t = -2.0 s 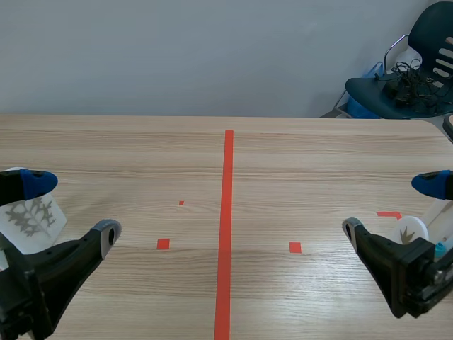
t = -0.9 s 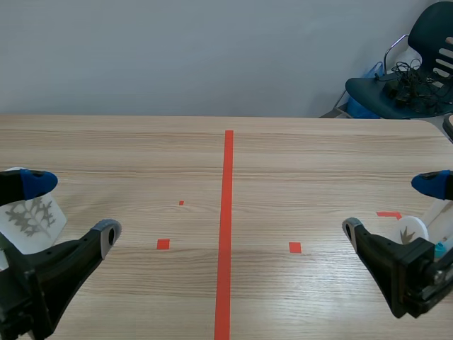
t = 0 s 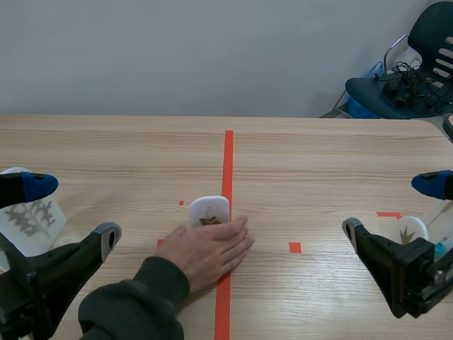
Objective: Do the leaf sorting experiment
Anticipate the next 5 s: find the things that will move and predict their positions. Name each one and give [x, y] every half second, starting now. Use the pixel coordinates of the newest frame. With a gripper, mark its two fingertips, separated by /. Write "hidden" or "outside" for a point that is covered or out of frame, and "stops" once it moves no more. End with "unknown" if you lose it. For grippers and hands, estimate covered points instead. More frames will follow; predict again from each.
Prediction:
small white tile with olive leaf sprig: [210, 217] [210, 217] [210, 217] [211, 218] [214, 220] [220, 222] [170, 216] [79, 246] [59, 253] stops
robot's left gripper: [64, 191]/[119, 231] [86, 210]/[137, 251] [160, 234]/[204, 261] [218, 200]/[263, 225] [210, 220]/[225, 229] [224, 222]/[224, 223] [159, 208]/[159, 209] [68, 239]/[69, 239] [53, 243]/[77, 243] [9, 154]/[35, 164] [60, 143]/[109, 190]

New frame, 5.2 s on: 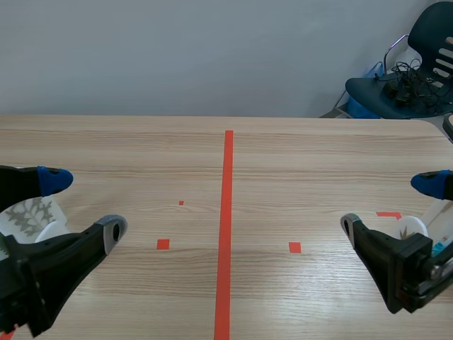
small white tile with dark green lobed leaf: hidden hidden [259, 233] [259, 233] [259, 233] [259, 233] [259, 233] [227, 231] [172, 227] [118, 224] [91, 231]
robot's left gripper: [77, 184]/[124, 223] [66, 180]/[112, 210] [73, 184]/[117, 218] [132, 220]/[173, 270] [189, 226]/[234, 270] [220, 223]/[260, 260] [239, 218]/[272, 244] [258, 229]/[262, 232] [267, 199]/[268, 199] [128, 224]/[129, 224] [86, 249]/[87, 249]

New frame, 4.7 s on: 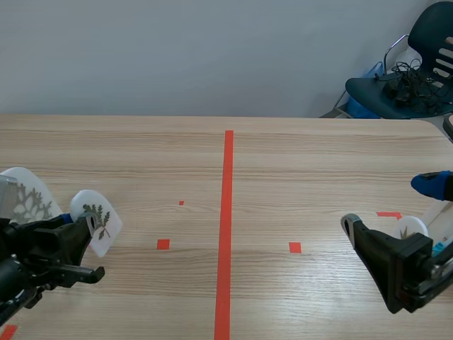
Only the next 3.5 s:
small white tile with dark green lobed leaf: [96, 222] [88, 237] [79, 251] [76, 256] stops
robot's left gripper: [95, 220]/[96, 220] [75, 247]/[76, 247] [67, 246]/[80, 246] [32, 119]/[68, 131] [34, 129]/[94, 167] [57, 193]/[107, 223] [56, 190]/[105, 220] unknown
robot's right gripper: [347, 211]/[411, 178] [347, 211]/[411, 178] [347, 211]/[411, 178] [347, 211]/[411, 178] [347, 207]/[411, 177] [366, 180]/[436, 148] [367, 174]/[435, 146] unknown

